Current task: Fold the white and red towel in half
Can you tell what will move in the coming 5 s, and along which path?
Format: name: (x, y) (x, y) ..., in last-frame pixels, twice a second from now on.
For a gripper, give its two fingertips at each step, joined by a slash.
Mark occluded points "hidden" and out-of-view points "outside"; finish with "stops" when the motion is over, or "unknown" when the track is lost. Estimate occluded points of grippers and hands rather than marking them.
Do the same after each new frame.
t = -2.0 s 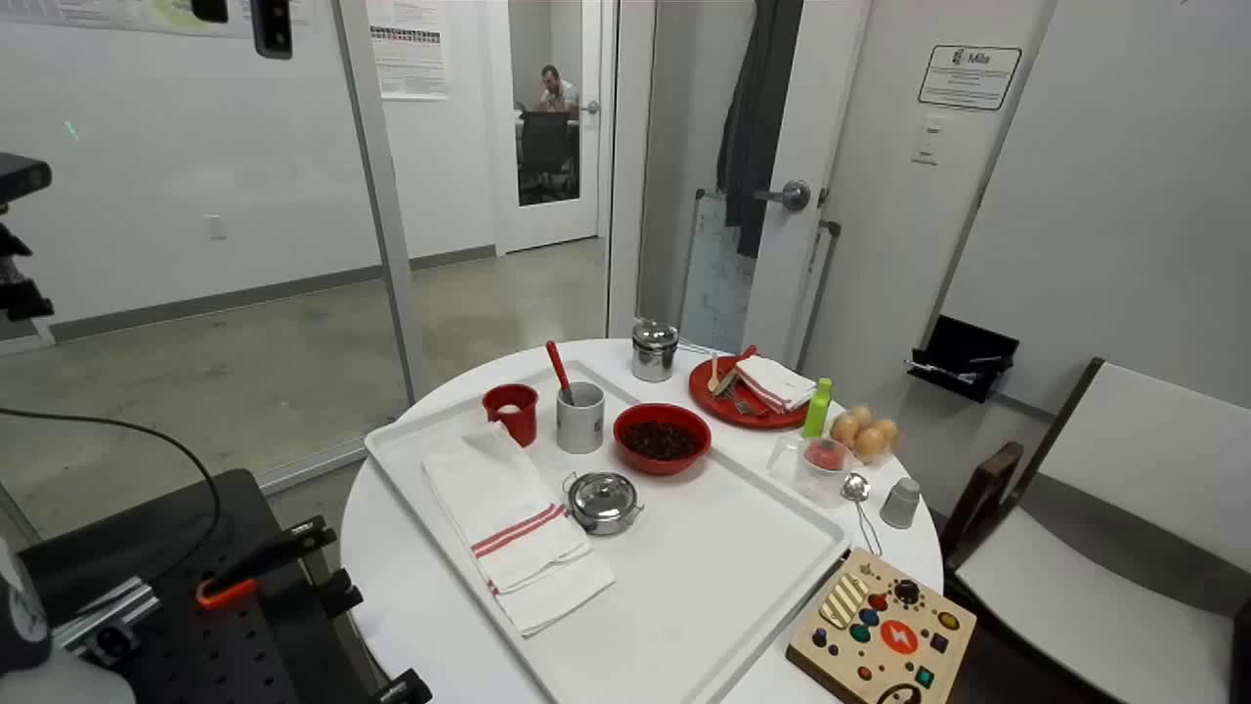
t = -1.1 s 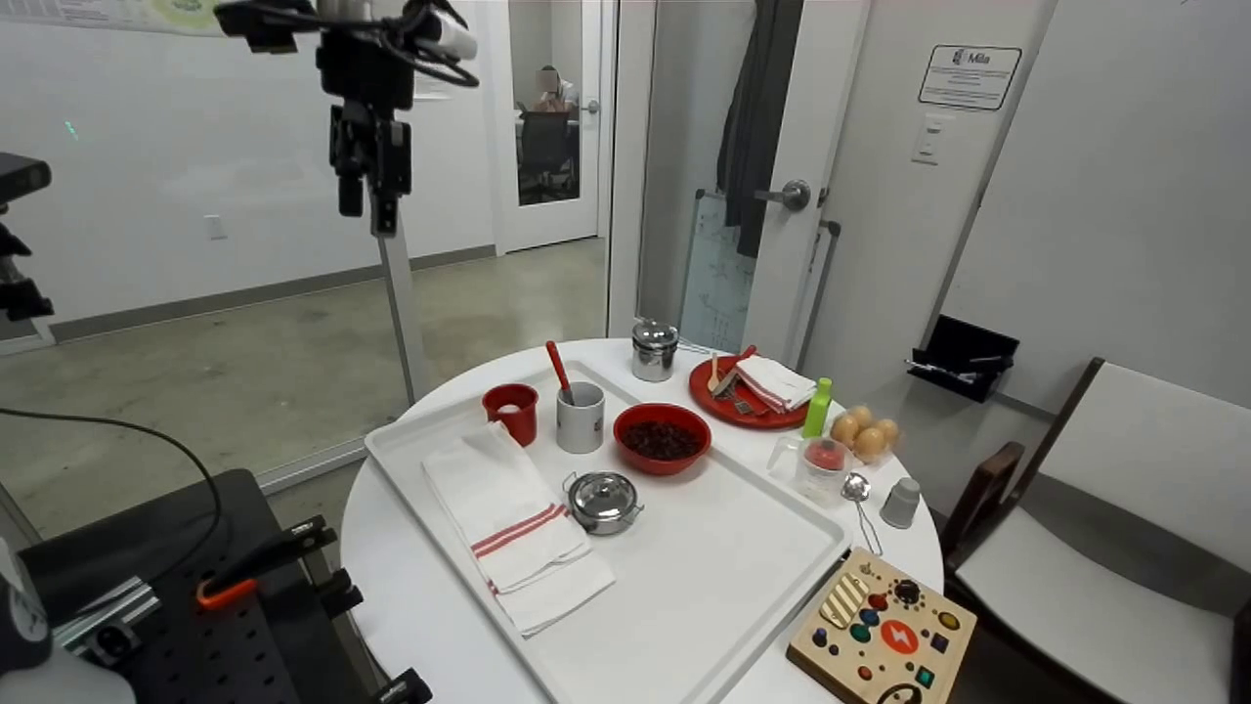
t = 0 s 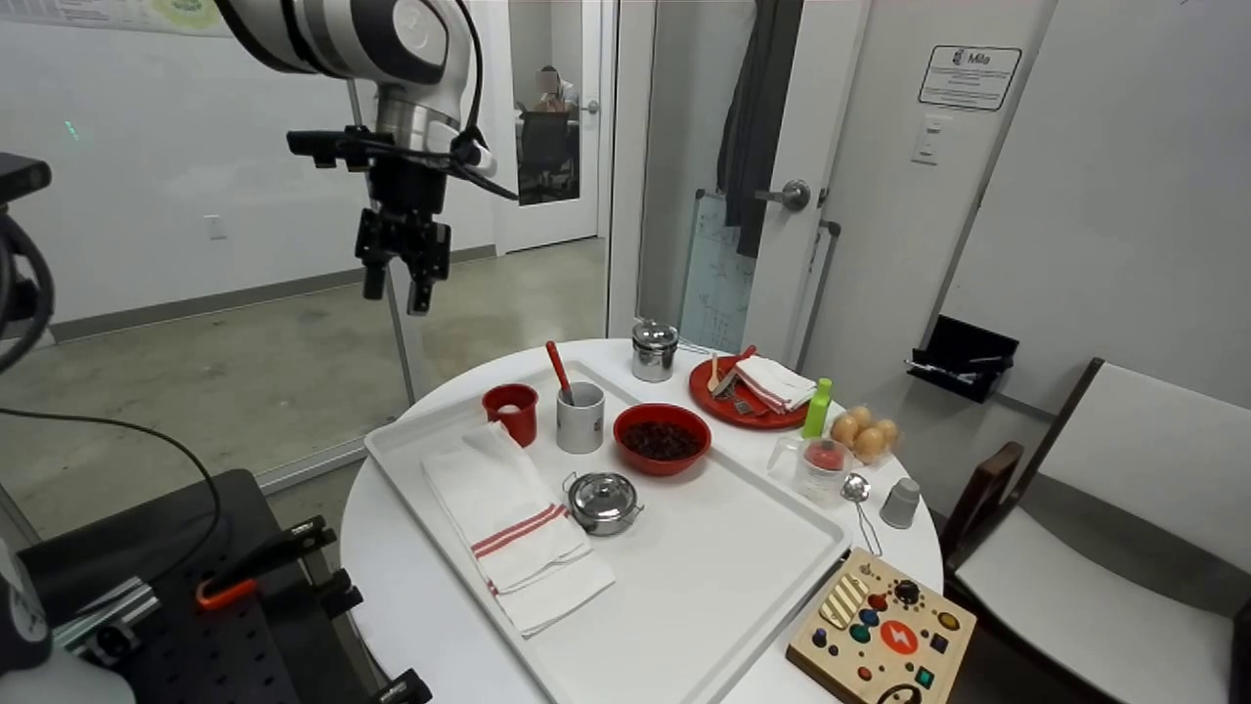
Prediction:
gripper: (416, 318)/(375, 303) (446, 355)/(405, 342) (451, 360)/(412, 346) (447, 413)/(419, 397) (445, 435)/(419, 419) (448, 443)/(425, 426) (459, 443)/(439, 427) (461, 457)/(446, 443) (460, 464)/(453, 456) stops

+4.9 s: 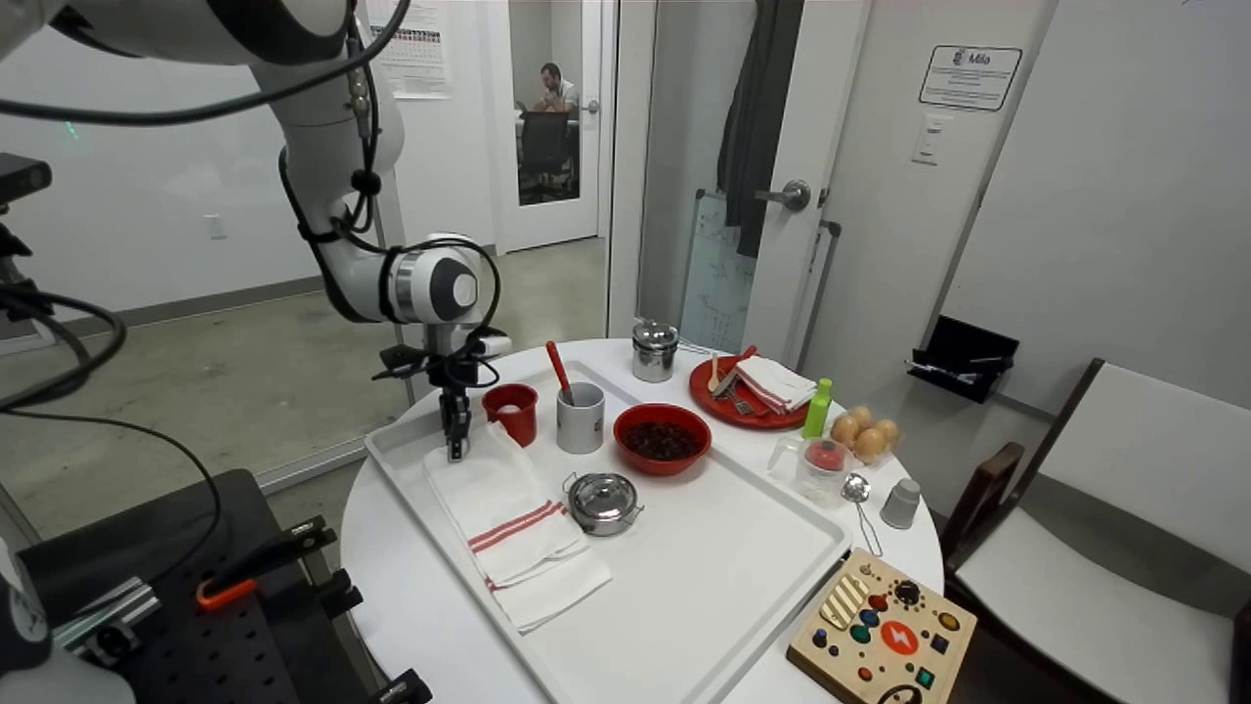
white towel with red stripes: (512, 524) (512, 522) (506, 517) (507, 523) (512, 534) (516, 540) (522, 548) stops
gripper: (458, 462)/(456, 460) (458, 456)/(457, 453) (448, 444)/(446, 442) (452, 465)/(451, 462) (461, 488)/(460, 485) (468, 497)/(468, 493) (486, 520)/(486, 516) (498, 528)/(498, 524) (499, 534)/(499, 513) (489, 525)/(486, 489) (458, 490)/(445, 458)

